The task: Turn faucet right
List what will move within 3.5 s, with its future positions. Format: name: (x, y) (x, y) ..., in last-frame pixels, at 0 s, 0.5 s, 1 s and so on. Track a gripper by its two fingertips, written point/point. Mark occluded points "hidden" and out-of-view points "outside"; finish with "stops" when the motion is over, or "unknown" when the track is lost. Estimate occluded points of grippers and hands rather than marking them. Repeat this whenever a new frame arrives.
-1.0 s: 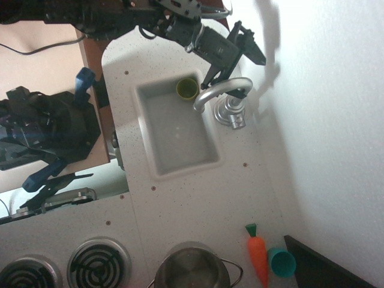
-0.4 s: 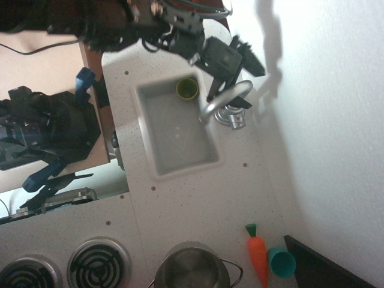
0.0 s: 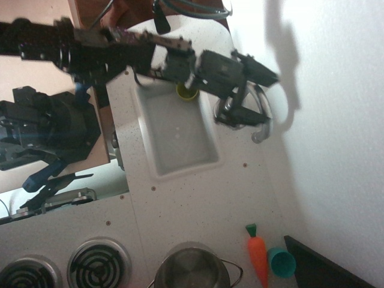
black robot gripper: (278, 80)/(269, 119) (286, 88)/(281, 128) (288, 89)/(283, 130) (269, 100)/(268, 141) (250, 110)/(253, 152) (207, 79)/(218, 122) (212, 51)/(217, 99) (220, 53)/(214, 104)

